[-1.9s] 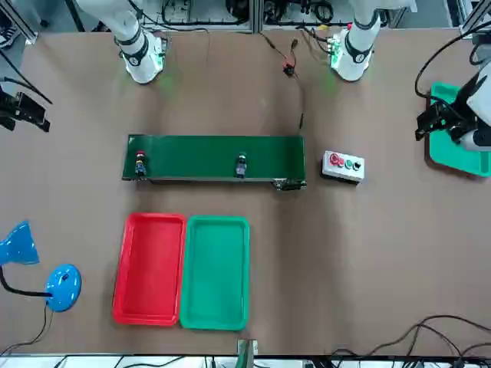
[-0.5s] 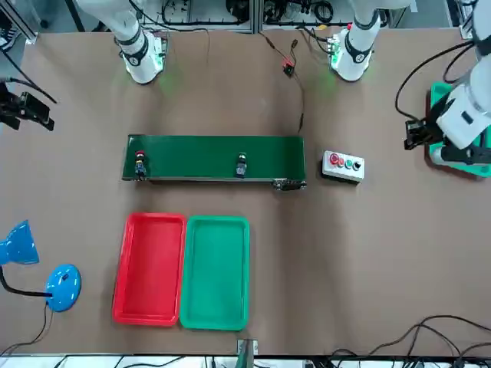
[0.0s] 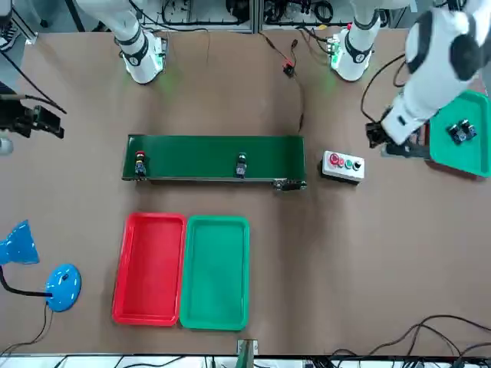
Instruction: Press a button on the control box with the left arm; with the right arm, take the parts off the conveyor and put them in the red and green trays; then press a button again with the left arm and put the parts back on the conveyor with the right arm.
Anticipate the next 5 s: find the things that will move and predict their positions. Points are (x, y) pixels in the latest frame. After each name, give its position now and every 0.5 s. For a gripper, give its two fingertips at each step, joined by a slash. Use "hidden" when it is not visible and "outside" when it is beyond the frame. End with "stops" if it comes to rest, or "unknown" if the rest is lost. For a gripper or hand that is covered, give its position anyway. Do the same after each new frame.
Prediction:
left gripper: (62, 138)/(64, 130) (91, 159)/(91, 150) (120, 176)/(120, 168) (123, 176)/(122, 167) (125, 175)/(124, 166) (129, 175)/(128, 166) (133, 176)/(133, 166) (137, 176)/(136, 165) (141, 173)/(140, 161) (144, 171)/(144, 158) (147, 169)/(147, 155)
right gripper: (371, 147)/(370, 142) (354, 154)/(352, 149) (348, 163)/(346, 159) (347, 164)/(345, 161) (346, 166)/(344, 162) (347, 165)/(345, 161) (348, 164)/(346, 160) (359, 161)/(358, 156) (386, 152)/(385, 147) (413, 144)/(412, 138) (426, 139)/(425, 133)

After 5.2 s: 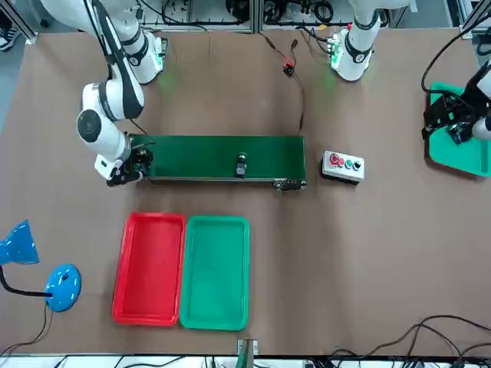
red-capped push-button part: (140, 163) (140, 163) (141, 163) (136, 183) (134, 203) (134, 224) (136, 241) (140, 244) stops
left gripper: (148, 169)/(147, 154) (147, 168)/(146, 156) (145, 166)/(144, 158) (140, 187)/(139, 178) (137, 208)/(137, 199) (138, 228)/(138, 219) (139, 245)/(139, 237) (143, 247)/(143, 238) (148, 246)/(148, 234) (151, 238)/(151, 226) (171, 204)/(171, 192)
right gripper: (423, 139)/(423, 133) (420, 141)/(419, 135) (420, 143)/(420, 137) (419, 146)/(418, 140) (418, 147)/(417, 141) stops

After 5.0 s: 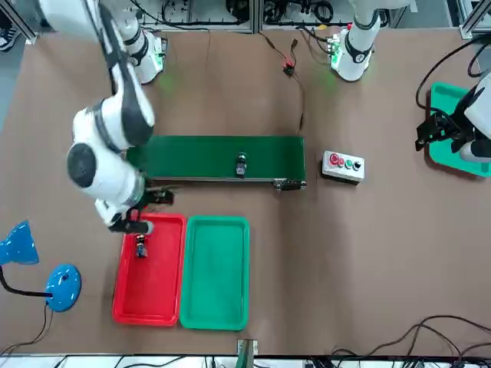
green-capped push-button part: (241, 166) (241, 166) (241, 166) (241, 166) hidden hidden hidden hidden (220, 200) (212, 224) (204, 247)
left gripper: (171, 204)/(171, 192) (225, 179)/(226, 164) (246, 178)/(248, 161) (249, 172)/(251, 158) (249, 169)/(251, 156) (248, 169)/(250, 157) (247, 168)/(249, 159) (242, 173)/(245, 165) (224, 203)/(227, 195) (216, 226)/(219, 218) (208, 248)/(210, 240)

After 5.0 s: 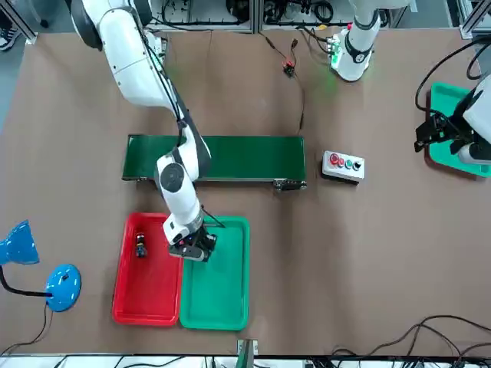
left gripper: (208, 248)/(210, 240) (206, 250)/(208, 241) (206, 253)/(209, 240) (204, 252)/(207, 239) (190, 246)/(194, 231) (160, 231)/(163, 215) (116, 205)/(120, 188) (72, 168)/(75, 156) (47, 149)/(51, 141) (50, 148)/(54, 139) (52, 147)/(56, 139)
right gripper: (416, 152)/(415, 146) (416, 152)/(415, 146) (416, 152)/(415, 146) (416, 152)/(415, 146) (416, 152)/(415, 145) (415, 151)/(414, 145) (418, 148)/(418, 142) (421, 141)/(421, 135) (415, 139)/(415, 133) (414, 145)/(413, 138) (390, 142)/(389, 137)

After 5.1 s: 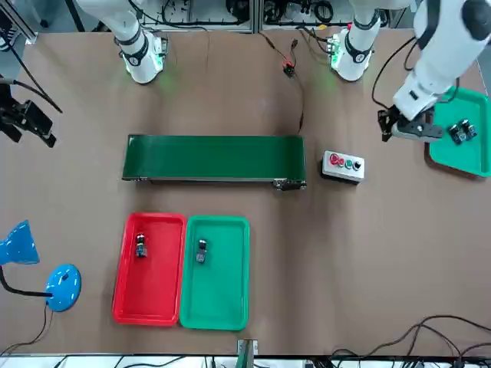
left gripper: (52, 147)/(56, 139) (53, 147)/(57, 138) (54, 146)/(58, 138) (54, 146)/(58, 138) (54, 146)/(58, 138) (54, 146)/(58, 138) (57, 146)/(60, 138) (71, 158)/(74, 148) (97, 189)/(100, 177) (120, 221)/(123, 208) (140, 243)/(142, 231)
right gripper: (384, 141)/(383, 136) (370, 148)/(368, 143) (355, 154)/(354, 150) (349, 161)/(348, 157) (348, 164)/(347, 160) (356, 163)/(354, 159) (378, 161)/(377, 156) (409, 148)/(408, 142) (419, 130)/(418, 124) (418, 131)/(418, 125) (415, 133)/(414, 127)

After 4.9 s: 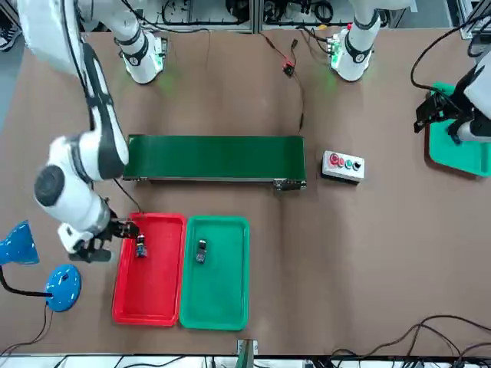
red-capped push-button part: (141, 245) (141, 245) (141, 245) (141, 245) (143, 245) (135, 222) (128, 200) (133, 182) (139, 170) (145, 160) (146, 162)
left gripper: (137, 238)/(138, 227) (146, 250)/(146, 237) (148, 254)/(149, 240) (148, 252)/(149, 240) (147, 249)/(147, 241) (139, 228)/(139, 220) (131, 206)/(131, 199) (136, 188)/(136, 180) (142, 175)/(142, 167) (147, 165)/(147, 157) (149, 167)/(149, 157)

